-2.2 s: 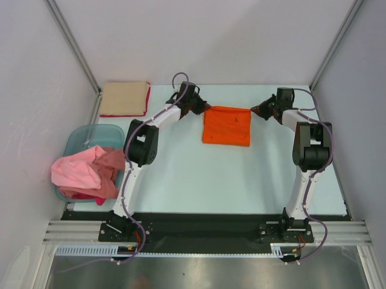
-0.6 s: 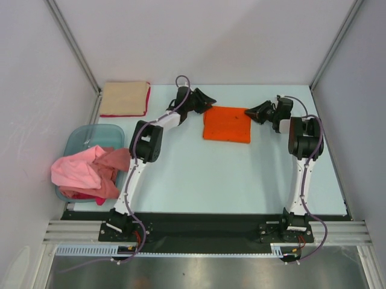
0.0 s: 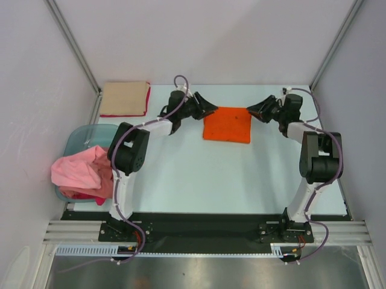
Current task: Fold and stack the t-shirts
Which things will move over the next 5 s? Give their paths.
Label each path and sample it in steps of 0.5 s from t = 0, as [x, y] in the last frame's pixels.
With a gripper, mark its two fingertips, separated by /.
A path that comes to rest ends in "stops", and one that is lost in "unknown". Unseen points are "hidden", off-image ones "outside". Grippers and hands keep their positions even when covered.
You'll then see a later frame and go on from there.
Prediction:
orange t-shirt: [227, 125] [227, 125] [227, 125] [227, 125] [227, 125] [227, 125] [227, 125] [226, 125] [224, 125] [193, 124] [162, 120]
robot's left gripper: [214, 112]/[218, 109] [212, 131]/[216, 129] [178, 126]/[186, 120] [146, 153]/[158, 138] [143, 161]/[154, 145] [165, 148]/[176, 134] [197, 125]/[205, 112] [207, 125]/[213, 112] [208, 118]/[208, 118] [180, 110]/[180, 110] [149, 102]/[149, 102]
robot's right gripper: [247, 109]/[249, 112] [246, 134]/[246, 137] [234, 136]/[247, 139] [211, 151]/[220, 137] [215, 141]/[217, 132] [217, 135]/[217, 135] [221, 131]/[221, 131] [222, 127]/[222, 127] [221, 136]/[225, 131] [224, 142]/[236, 134] [222, 151]/[234, 143]

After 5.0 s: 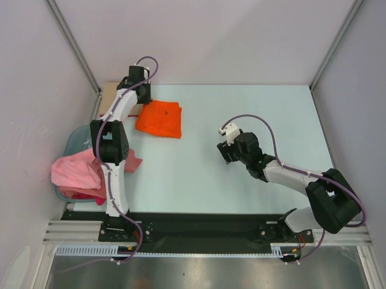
orange t-shirt: [160, 119] [143, 112] [137, 103] [134, 93] [135, 90] [136, 91] [135, 92] [132, 96] [131, 97] [128, 98] [125, 99]
robot's left gripper: [148, 102]/[148, 102] [134, 90]/[134, 90] [128, 77]/[128, 77] [126, 66]/[126, 66] [132, 67]/[132, 67] [132, 68]/[132, 68] [128, 70]/[128, 70] [120, 76]/[120, 76] [114, 78]/[114, 78] [110, 82]/[110, 82] [94, 83]/[112, 80]
robot's right gripper: [222, 151]/[234, 143] [221, 150]/[232, 142] [220, 151]/[232, 142] [220, 151]/[231, 143] [219, 153]/[230, 144] [219, 153]/[230, 144] [219, 153]/[230, 145] [218, 153]/[228, 144] [215, 151]/[226, 143] [214, 152]/[224, 143] [211, 154]/[225, 145]

